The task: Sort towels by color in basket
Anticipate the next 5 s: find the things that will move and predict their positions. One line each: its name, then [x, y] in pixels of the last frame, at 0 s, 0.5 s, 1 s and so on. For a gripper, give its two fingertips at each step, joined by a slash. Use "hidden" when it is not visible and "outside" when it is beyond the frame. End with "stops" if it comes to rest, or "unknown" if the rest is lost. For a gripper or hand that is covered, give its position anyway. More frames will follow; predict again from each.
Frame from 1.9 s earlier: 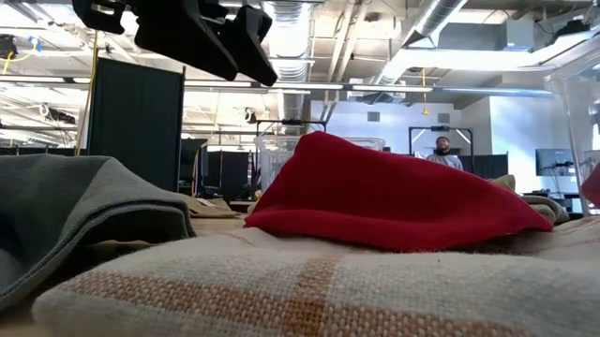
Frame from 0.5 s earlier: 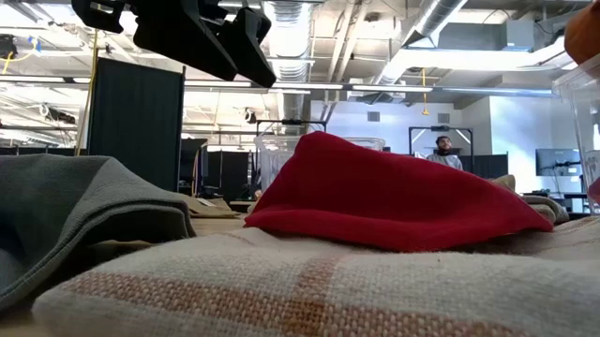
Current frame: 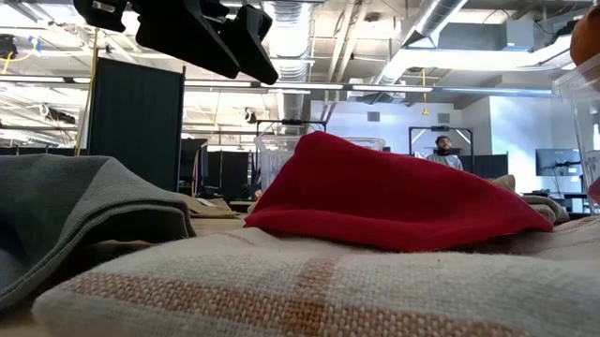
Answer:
robot's left gripper: [270, 77]/[235, 73] [270, 77]/[235, 73] [269, 90]/[234, 88] [265, 89]/[224, 82] [263, 64]/[213, 47] [275, 60]/[217, 40] [332, 145]/[296, 147] [361, 155]/[337, 161] [351, 169]/[325, 177] [346, 174]/[319, 183] [345, 177]/[315, 187]

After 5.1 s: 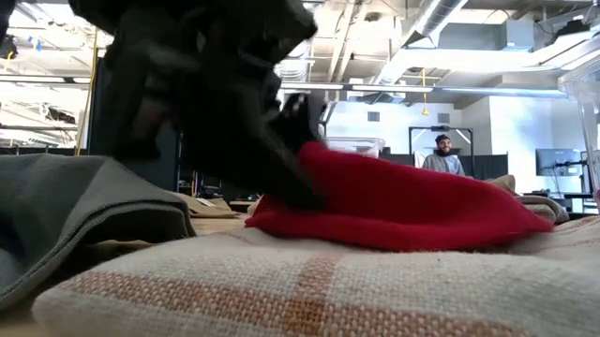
red towel: [388, 202] [399, 184] [409, 166] [413, 129] [420, 38] [437, 5] [411, 11] [401, 22] [394, 26] [403, 17] [586, 1]
robot's left gripper: [347, 195]/[316, 209] [370, 192]/[352, 205] [360, 199]/[359, 200] [360, 75]/[360, 75] outside outside outside outside outside outside [333, 4]/outside

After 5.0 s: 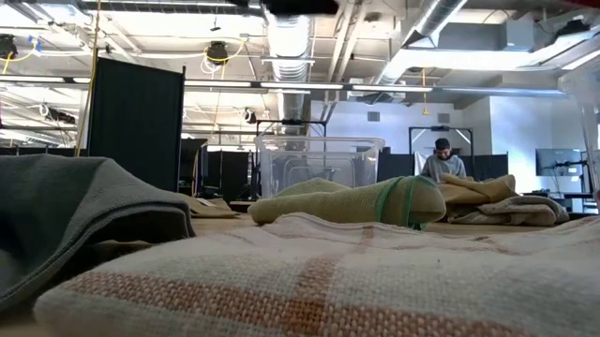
cream plaid towel: [337, 279] [337, 279] [337, 279] [337, 279] [352, 278] [389, 277] [388, 220] [363, 126] [338, 50] [318, 41] [308, 71]
robot's left gripper: [333, 4]/outside [300, 51]/[269, 37] [230, 76]/[155, 51] [289, 144]/[200, 137] [358, 221]/[275, 238] [346, 289]/[292, 311] [304, 264]/[298, 266] [323, 29]/[320, 29] outside outside [285, 26]/[285, 27]

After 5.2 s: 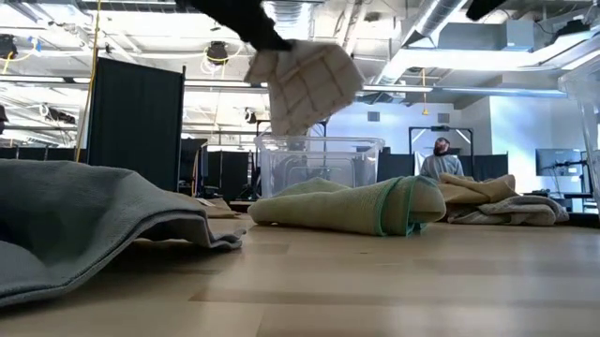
cream plaid towel: [306, 86] [309, 157] [302, 182] [298, 186] [298, 186] [296, 186] [291, 183] [275, 182] stops
clear plastic bin: [320, 174] [320, 174] [320, 174] [320, 174] [319, 174] [314, 171] [300, 165] [289, 169] [287, 172] stops
robot's left gripper: [289, 45]/[290, 45] [300, 115]/[301, 116] [303, 119]/[307, 125] [302, 117]/[303, 119] [284, 133]/[282, 133] [270, 152]/[268, 153] [255, 156]/[254, 157] [256, 129]/[254, 129] [258, 128]/[254, 128] [258, 119]/[252, 118] [245, 51]/[230, 42]
robot's right gripper: [477, 1]/[467, 20] outside/[458, 18] outside/[455, 16] outside/[459, 8] outside/[458, 5] outside/[456, 2] [426, 18]/[432, 31] [441, 87]/[454, 77] [438, 109]/[448, 98] [460, 136]/[472, 125] [472, 164]/[489, 157]

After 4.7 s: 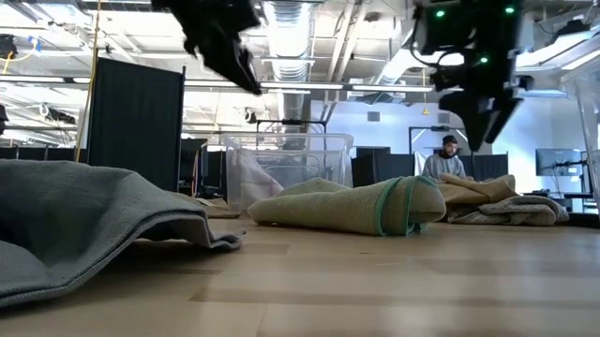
tan towel: [474, 190] [474, 190] [474, 190] [470, 192] [442, 164] [414, 124] [394, 95] [373, 95] [401, 81] [363, 68] [313, 65]
robot's left gripper: [258, 93]/[251, 91] [233, 34]/[209, 21] [204, 113]/[170, 111] [205, 123]/[171, 121] [240, 105]/[218, 108] [282, 60]/[274, 64] [307, 21]/[303, 10] [369, 26]/[364, 2] outside [345, 2]/[345, 1] outside/[296, 0]
robot's right gripper: [473, 151]/[489, 142] [461, 177]/[483, 171] [456, 205]/[476, 196] [458, 193]/[460, 191] [435, 120]/[435, 120] [404, 60]/[404, 60] [387, 9]/[387, 9] outside outside [384, 7]/[384, 14] [403, 19]/[402, 40]

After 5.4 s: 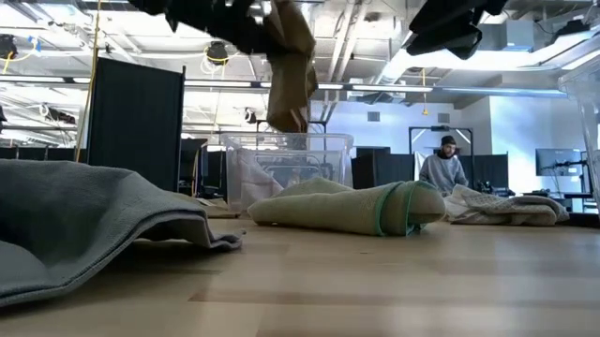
tan towel: [291, 67] [289, 128] [289, 165] [292, 163] [298, 162] [303, 168] [307, 173] stops
robot's left gripper: [288, 51]/[288, 51] [285, 139]/[286, 139] [278, 172]/[278, 172] [283, 149]/[282, 150] [284, 134]/[282, 133] [289, 157]/[288, 156] [285, 73]/[285, 69] [228, 19]/[217, 5] [165, 92]/[153, 87] [153, 136]/[145, 135] [152, 139]/[144, 138]
robot's right gripper: [411, 31]/[408, 53] [417, 30]/[411, 54] [403, 40]/[400, 58] [384, 59]/[385, 71] [396, 45]/[395, 59] [398, 54]/[398, 67] [394, 57]/[396, 68] [395, 57]/[395, 68] [397, 47]/[396, 59] [396, 39]/[396, 54] [394, 36]/[394, 51]

